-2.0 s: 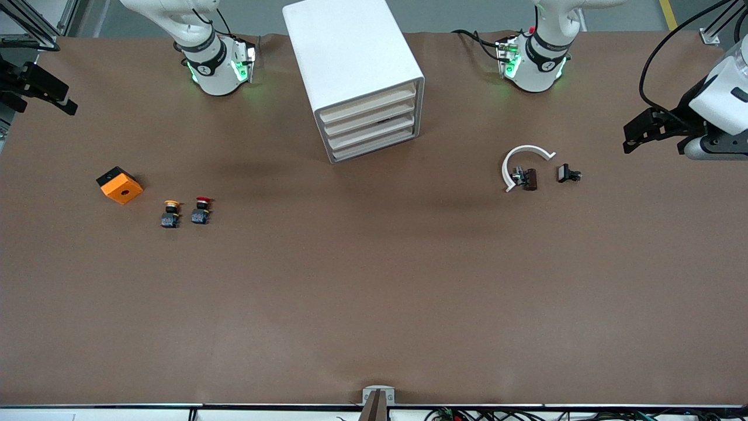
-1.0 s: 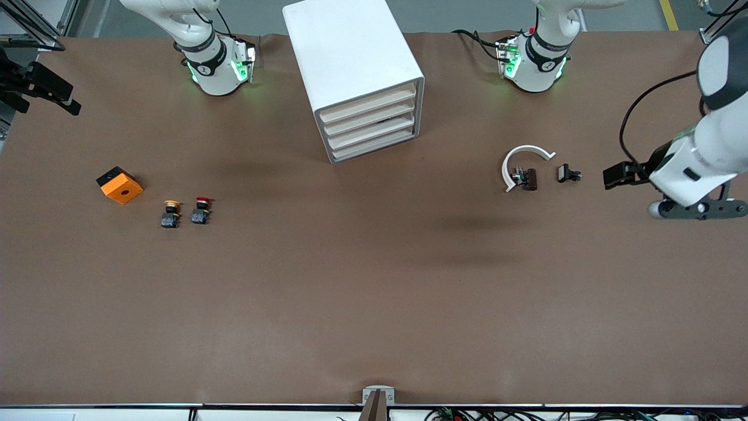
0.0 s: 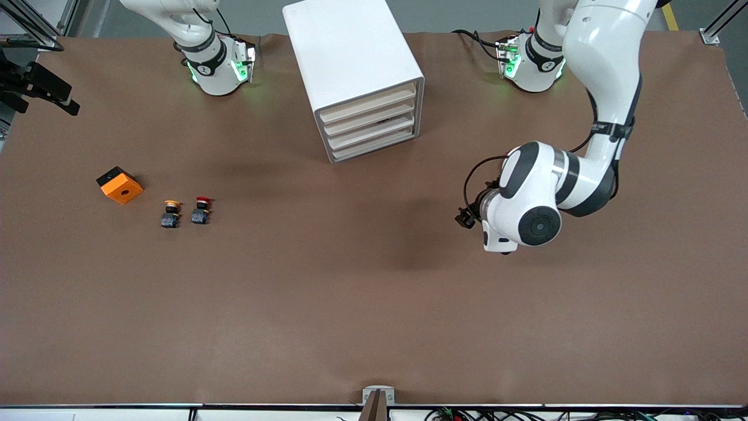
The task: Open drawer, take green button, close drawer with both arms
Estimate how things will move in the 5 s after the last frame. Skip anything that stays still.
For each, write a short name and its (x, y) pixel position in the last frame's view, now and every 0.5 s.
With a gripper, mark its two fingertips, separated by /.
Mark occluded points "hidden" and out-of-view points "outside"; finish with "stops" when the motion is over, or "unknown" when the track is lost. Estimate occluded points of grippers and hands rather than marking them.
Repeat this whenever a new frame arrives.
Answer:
robot's left gripper: (463, 210)/(487, 186) (435, 212)/(451, 184) (425, 207)/(427, 176) (394, 184)/(394, 155) (382, 178)/(380, 152) (376, 173)/(371, 149) (371, 157)/(368, 139) (365, 147)/(363, 136) (360, 137)/(358, 128) (360, 133)/(359, 130) (364, 141)/(364, 139)

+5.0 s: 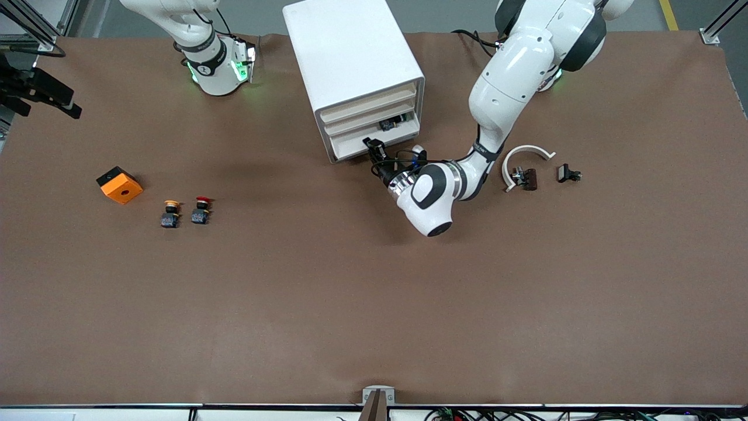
white drawer: (362, 111) (370, 128) (371, 131) stops
green push button: (394, 120) (401, 137) (401, 141) (402, 144) (402, 146) (402, 146) (402, 146) (402, 146) hidden hidden hidden
robot's left gripper: (364, 141)/(364, 139) (372, 160)/(372, 158) (368, 180)/(366, 170) (369, 206)/(365, 180) (418, 249)/(413, 213) (463, 254)/(465, 212) (508, 241)/(530, 208) (525, 237)/(560, 215) (541, 225)/(581, 210) (547, 213)/(588, 205) (539, 209)/(579, 201)
robot's right gripper: (31, 112)/(78, 115) (53, 138)/(99, 137) (74, 138)/(118, 139) (142, 123)/(183, 136) (238, 115)/(272, 139) (312, 120)/(334, 150) (350, 132)/(368, 162) (374, 138)/(389, 166) (384, 136)/(400, 163) stops

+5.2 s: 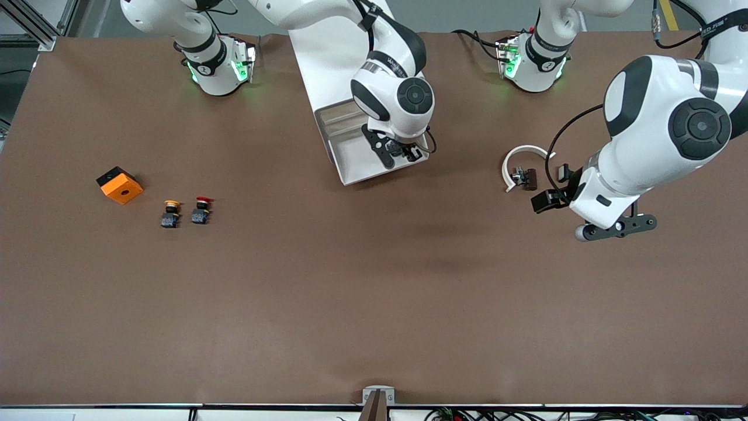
robot's left gripper: (538, 210)/(577, 202) (536, 210)/(575, 203) (532, 211)/(572, 205) (531, 212)/(571, 205) (529, 211)/(568, 205) (529, 212)/(569, 205) (529, 212)/(568, 206) (523, 213)/(562, 205) (495, 214)/(534, 209) (459, 211)/(497, 209) (424, 212)/(458, 212)
robot's right gripper: (394, 139)/(405, 155) (398, 141)/(404, 150) (389, 137)/(405, 158) (385, 137)/(403, 160) (390, 146)/(397, 155) (395, 149)/(402, 159) (386, 162)/(394, 171) (344, 178)/(355, 185) (287, 198)/(301, 202) (241, 204)/(254, 206) (228, 210)/(240, 211)

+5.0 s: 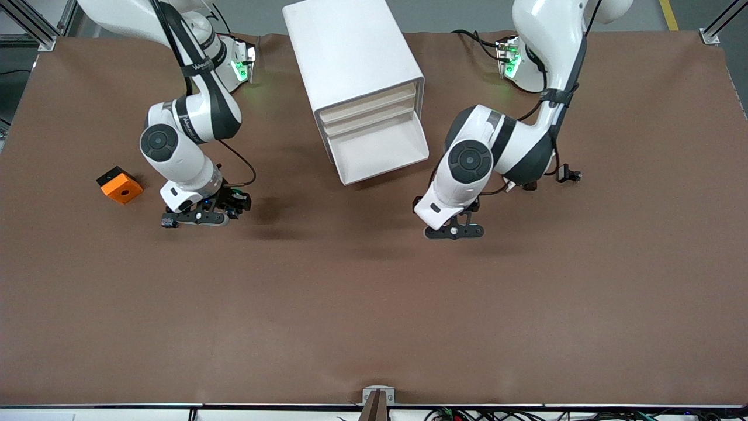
white drawer: (373, 136) (373, 136) (373, 136) (371, 133) (367, 122) (360, 107) stops
green push button: (235, 198) (227, 202) (226, 205) (231, 205) (236, 206) (241, 206) (242, 206) (246, 206) stops
robot's left gripper: (423, 212)/(457, 211) (395, 202)/(426, 196) (384, 191)/(413, 183) (377, 181)/(406, 174) (368, 167)/(396, 160) (356, 150)/(383, 141) (357, 146)/(383, 134) (372, 184)/(400, 169) (414, 227)/(444, 209) (453, 239)/(486, 222) (477, 244)/(512, 229)
robot's right gripper: (228, 210)/(240, 211) (221, 212)/(233, 212) (220, 214)/(231, 215) (226, 214)/(236, 214) (234, 213)/(245, 213) (231, 212)/(248, 213) (223, 211)/(252, 213) (231, 211)/(248, 214) (250, 211)/(250, 211) (247, 210)/(253, 211) (236, 208)/(262, 212)

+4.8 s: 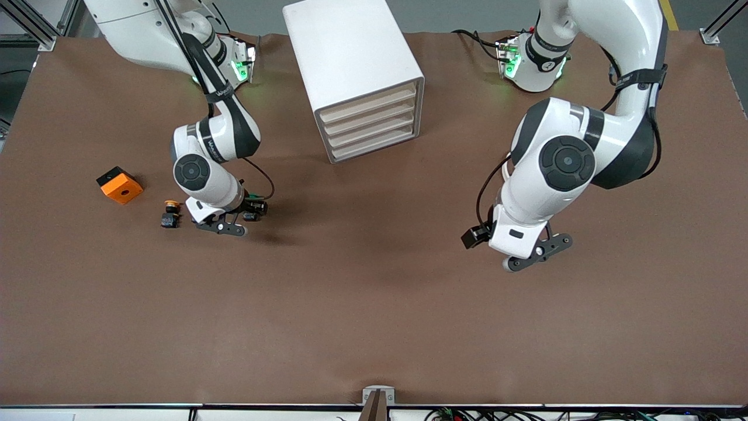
robot's left gripper: (471, 243)/(506, 227) (496, 244)/(534, 231) (554, 233)/(598, 223) (591, 213)/(640, 205) (607, 189)/(658, 182) (612, 176)/(662, 170) (611, 146)/(660, 140) (607, 140)/(656, 135) (614, 142)/(664, 138) (618, 143)/(670, 139) (622, 146)/(674, 142)
robot's right gripper: (240, 209)/(258, 212) (234, 209)/(264, 215) (189, 203)/(225, 208) (110, 186)/(151, 188) (80, 179)/(123, 182) (79, 180)/(123, 182) (48, 179)/(95, 183) (30, 165)/(79, 171) (8, 141)/(59, 147) (3, 123)/(56, 124) (13, 110)/(64, 110)

